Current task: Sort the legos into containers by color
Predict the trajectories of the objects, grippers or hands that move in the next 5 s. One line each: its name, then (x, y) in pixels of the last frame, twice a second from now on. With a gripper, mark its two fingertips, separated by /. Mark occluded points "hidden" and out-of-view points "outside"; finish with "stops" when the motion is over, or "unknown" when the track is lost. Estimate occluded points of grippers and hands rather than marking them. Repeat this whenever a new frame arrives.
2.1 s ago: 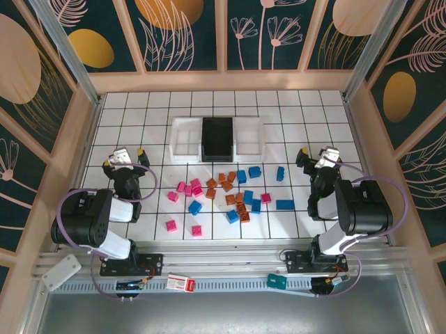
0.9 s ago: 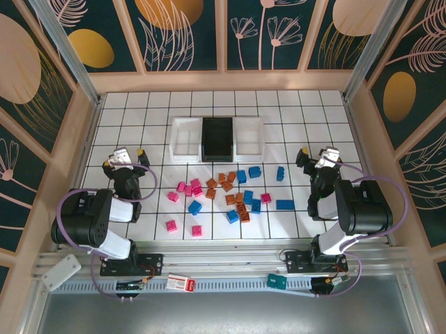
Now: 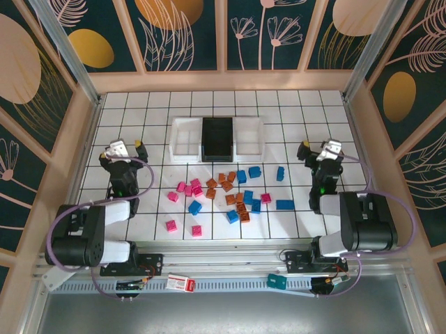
blue lego brick: (280, 173) (280, 173) (280, 173) hidden hidden hidden hidden (249, 142) stops
robot's left gripper: (110, 150)/(135, 142) (99, 148)/(112, 128) (134, 151)/(145, 136) (154, 162)/(166, 149) (152, 164)/(165, 151) (153, 171)/(167, 159) (156, 178)/(172, 169) (163, 195)/(178, 190) (162, 198)/(178, 194) (168, 194)/(175, 192) (173, 175)/(180, 172)
robot's right gripper: (308, 142)/(332, 148) (314, 131)/(331, 146) (281, 154)/(298, 165) (277, 172)/(286, 176) (271, 164)/(276, 165) (244, 132)/(248, 133) (242, 133)/(255, 135) (248, 148)/(261, 150) (248, 146)/(261, 149) (250, 151)/(263, 154) (253, 153)/(265, 155)

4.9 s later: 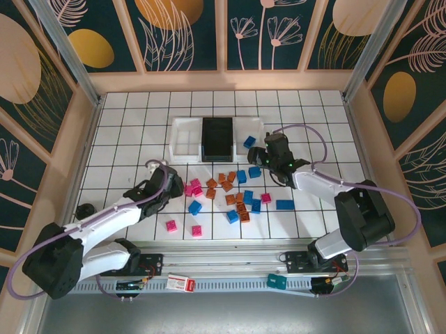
blue lego brick: (232, 216) (232, 216) (232, 216) (232, 216) (232, 216) hidden hidden hidden hidden hidden (254, 148)
robot's left gripper: (170, 184)/(177, 182) (176, 140)/(183, 137) (181, 129)/(189, 126) (178, 125)/(197, 118) (177, 158)/(199, 153) (166, 172)/(187, 165) (165, 174)/(187, 166) (165, 174)/(186, 166) (164, 176)/(185, 168) (163, 176)/(185, 169) (163, 181)/(185, 173)
robot's right gripper: (252, 153)/(265, 156) (254, 155)/(267, 158) (256, 157)/(269, 160) (258, 163)/(271, 166) (233, 198)/(246, 195) (225, 217)/(237, 210) (230, 216)/(236, 213) (242, 154)/(249, 153) (242, 131)/(256, 132) (237, 174)/(253, 172) (241, 220)/(255, 216)

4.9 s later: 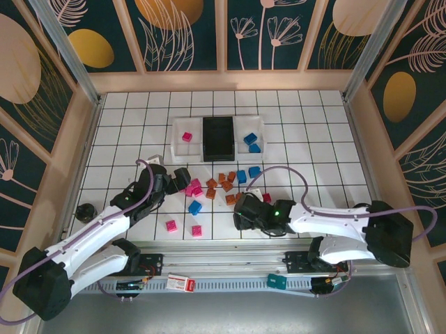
pink lego brick: (171, 225) (171, 225) (171, 225) (171, 225) (171, 225) (171, 225) hidden hidden hidden (190, 150) (190, 151)
robot's left gripper: (163, 180)/(185, 173) (163, 182)/(184, 174) (163, 182)/(184, 174) (162, 183)/(184, 175) (163, 192)/(183, 185) (165, 218)/(184, 213) (163, 224)/(174, 221) (176, 204)/(182, 202) (180, 138)/(185, 136) (182, 128)/(193, 124) (183, 161)/(200, 157)
robot's right gripper: (239, 218)/(255, 215) (244, 220)/(251, 218) (223, 169)/(230, 168) (210, 134)/(219, 133) (215, 142)/(229, 140) (225, 152)/(240, 152) (231, 152)/(246, 152) (239, 157)/(253, 157) (243, 166)/(257, 166) (246, 169)/(261, 170) (246, 168)/(261, 169)

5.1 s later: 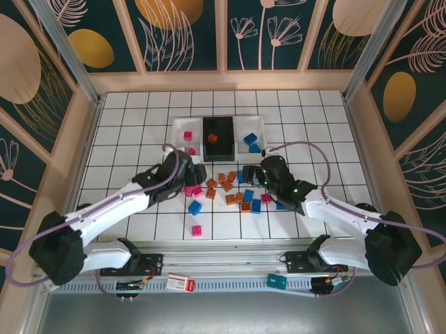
pink lego brick: (197, 230) (197, 230) hidden hidden hidden hidden (196, 148) stops
robot's left gripper: (182, 173)/(201, 170) (181, 223)/(200, 222) (191, 226)/(204, 227) (195, 226)/(202, 227) (177, 155)/(184, 153) (181, 130)/(187, 129) (178, 128)/(197, 122) (177, 154)/(200, 148) (165, 178)/(185, 170) (162, 187)/(183, 180) (164, 188)/(184, 181)
robot's right gripper: (246, 169)/(261, 170) (246, 172)/(260, 173) (247, 172)/(261, 173) (247, 173)/(262, 174) (247, 174)/(262, 175) (250, 174)/(265, 176) (257, 172)/(273, 174) (248, 168)/(262, 169) (251, 168)/(260, 169) (245, 148)/(255, 148) (243, 132)/(252, 133)

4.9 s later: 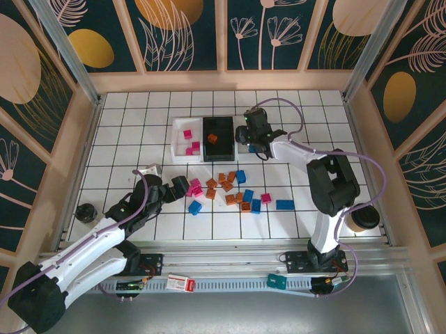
blue lego brick: (194, 207) (194, 207) hidden hidden hidden hidden hidden hidden (256, 136) stops
robot's left gripper: (163, 188)/(184, 180) (169, 193)/(187, 188) (186, 203)/(203, 204) (193, 205)/(204, 207) (220, 179)/(227, 180) (242, 136)/(249, 137) (248, 125)/(264, 125) (231, 132)/(253, 132) (179, 174)/(201, 172) (166, 183)/(188, 178) (164, 183)/(187, 178)
robot's right gripper: (241, 133)/(249, 134) (242, 129)/(255, 131) (245, 151)/(258, 154) (250, 152)/(264, 155) (261, 156)/(275, 159) (268, 165)/(281, 169) (269, 172)/(282, 176) (245, 190)/(259, 189) (219, 190)/(233, 186) (217, 200)/(228, 194) (207, 213)/(219, 204)

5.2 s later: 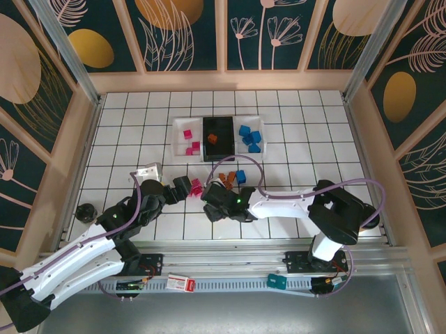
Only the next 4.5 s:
pink lego brick: hidden hidden hidden hidden (181, 186) hidden hidden hidden hidden (187, 142)
robot's left gripper: (163, 183)/(186, 178) (163, 184)/(185, 179) (162, 186)/(184, 180) (164, 189)/(186, 183) (167, 193)/(186, 189) (173, 183)/(187, 180) (179, 182)/(184, 180) (175, 172)/(179, 171) (182, 130)/(185, 128) (177, 128)/(194, 123)
robot's right gripper: (211, 210)/(224, 202) (214, 214)/(220, 210) (206, 164)/(213, 162) (217, 132)/(225, 132) (213, 138)/(227, 137) (220, 154)/(233, 153) (226, 157)/(240, 156) (230, 162)/(244, 161) (237, 169)/(250, 169) (244, 183)/(259, 183)

